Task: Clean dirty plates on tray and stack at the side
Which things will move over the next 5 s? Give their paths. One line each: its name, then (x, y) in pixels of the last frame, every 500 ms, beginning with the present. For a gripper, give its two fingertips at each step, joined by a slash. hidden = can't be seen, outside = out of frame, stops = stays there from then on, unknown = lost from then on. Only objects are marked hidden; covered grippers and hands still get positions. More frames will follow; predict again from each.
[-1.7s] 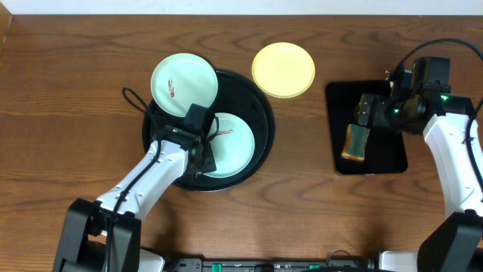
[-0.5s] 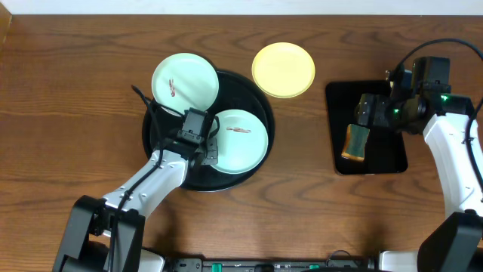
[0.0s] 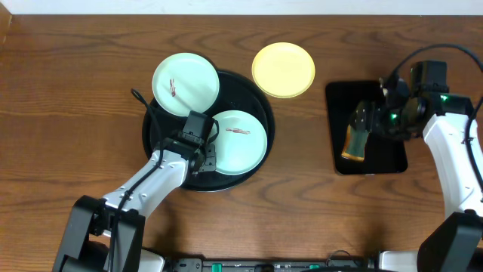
green and orange sponge: (355, 143) hidden hidden (358, 144) (358, 144) (357, 144) (354, 145) (348, 145) (330, 148) (320, 149) (318, 150)
black rectangular tray: (366, 127) (366, 127) (366, 127) (366, 127) (366, 127) (366, 127) (363, 127) (356, 128) (337, 131) (327, 133) (326, 134)
robot's right gripper: (351, 121)/(380, 128) (348, 142)/(379, 150) (356, 153)/(360, 154) (344, 148)/(380, 153) (347, 135)/(367, 136) (345, 123)/(355, 123) (338, 131)/(338, 131) (323, 134)/(323, 134) (300, 138)/(300, 138) (294, 142)/(299, 142) (306, 139)/(331, 137)

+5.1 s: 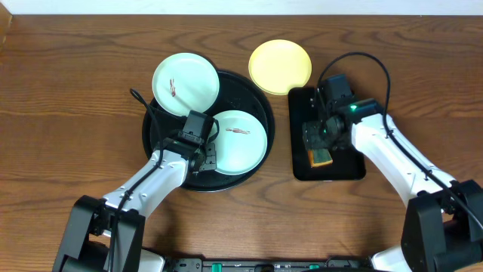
green and orange sponge: (318, 150) (318, 146) (325, 139) (325, 139) (325, 140) (326, 137) (328, 132) (328, 127) (328, 122) (324, 114) (292, 105)
robot's left gripper: (192, 158)/(208, 157) (192, 158)/(208, 157) (192, 158)/(208, 157) (192, 158)/(208, 157) (192, 158)/(209, 156) (193, 155)/(210, 153) (201, 154)/(202, 154) stops
robot's right gripper: (307, 142)/(332, 140) (316, 152)/(324, 151) (318, 147)/(335, 146) (315, 150)/(341, 149) (316, 147)/(337, 146) (327, 144)/(327, 144) (330, 138)/(330, 138) (333, 136)/(333, 136) (329, 125)/(329, 125) (328, 129)/(328, 129) (282, 95)/(282, 95)

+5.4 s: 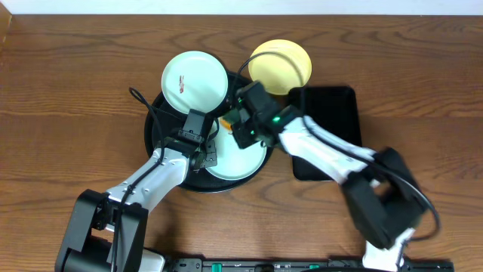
green and orange sponge: (235, 128) (238, 132) (239, 134) (239, 134) (239, 134) (242, 133) (236, 134) (234, 135) (233, 137) (232, 138) (245, 125)
robot's right gripper: (239, 133)/(239, 133) (236, 137)/(248, 132) (236, 133)/(246, 129) (236, 135)/(250, 129) (240, 136)/(249, 132) (248, 132)/(248, 132) (238, 133)/(238, 133) (229, 139)/(229, 139) (248, 112)/(248, 112) (234, 139)/(234, 139) (243, 125)/(243, 125)

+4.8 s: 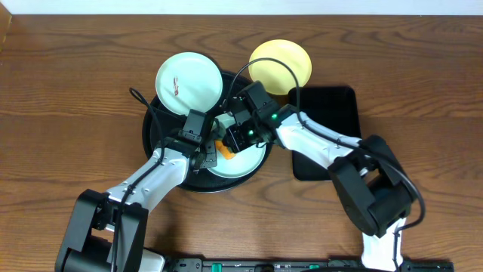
pale green plate with red smear (wiped first): (233, 145) (233, 145) (233, 145) (233, 145) (233, 145) (231, 145) (225, 146) (228, 125) (228, 105) (229, 86) (227, 97)
green and orange sponge: (229, 143) (274, 121) (327, 131) (327, 140) (326, 141) (326, 141) hidden hidden hidden (326, 141) (326, 141)
robot's left gripper: (199, 156)/(202, 155) (199, 156)/(203, 155) (195, 155)/(208, 154) (197, 155)/(207, 154) (191, 157)/(211, 155) (175, 141)/(199, 137) (170, 150)/(198, 145) (160, 149)/(193, 142) stops
robot's right gripper: (226, 142)/(226, 142) (288, 120)/(288, 120) (326, 130)/(326, 130) (317, 139)/(339, 138) (279, 108)/(299, 103) (249, 121)/(264, 114) (244, 126)/(244, 126) (250, 91)/(250, 91) (247, 72)/(247, 72) (248, 68)/(248, 68) (245, 81)/(245, 81)

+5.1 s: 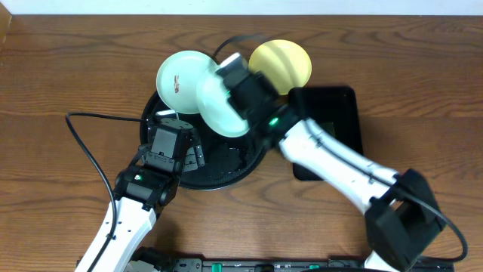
pale green plate with red smear (wiped first): (226, 100) (266, 48) (277, 49) (277, 56) (277, 62) stops
pale green plate with red smear: (189, 82) (189, 82) (189, 82) (189, 82) (189, 82) (189, 82) (189, 82) (191, 82) (209, 110) (226, 131) (233, 127)
robot's right gripper: (249, 80)/(249, 80) (302, 39)/(302, 39) (308, 44)/(308, 44) (304, 51)/(310, 51) (300, 61)/(312, 61) (229, 57)/(242, 52) (216, 86)/(228, 80) (220, 83)/(224, 81) (221, 76)/(221, 76) (234, 99)/(234, 99) (231, 95)/(231, 95)

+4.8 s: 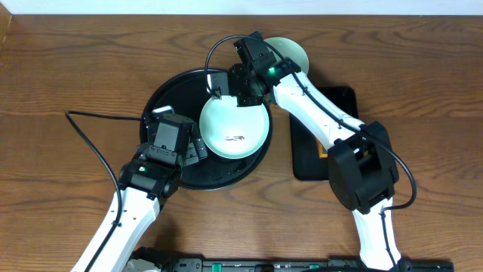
pale green plate with red smear: (235, 125) (230, 130) (230, 130) (230, 130) (231, 130) (233, 131) (234, 131) (225, 126) (222, 124) stops
robot's left gripper: (157, 148)/(193, 137) (158, 146)/(194, 136) (175, 127)/(212, 127) (194, 112)/(216, 117) (196, 115)/(216, 119) (202, 120)/(210, 122) (203, 123)/(205, 123) (185, 124)/(186, 124) (178, 129)/(198, 126) (183, 122)/(199, 122) (191, 126)/(192, 126)
robot's right gripper: (231, 90)/(231, 90) (228, 111)/(226, 88) (253, 97)/(267, 80) (331, 86)/(353, 84) (340, 88)/(364, 87) (340, 88)/(367, 86) stops

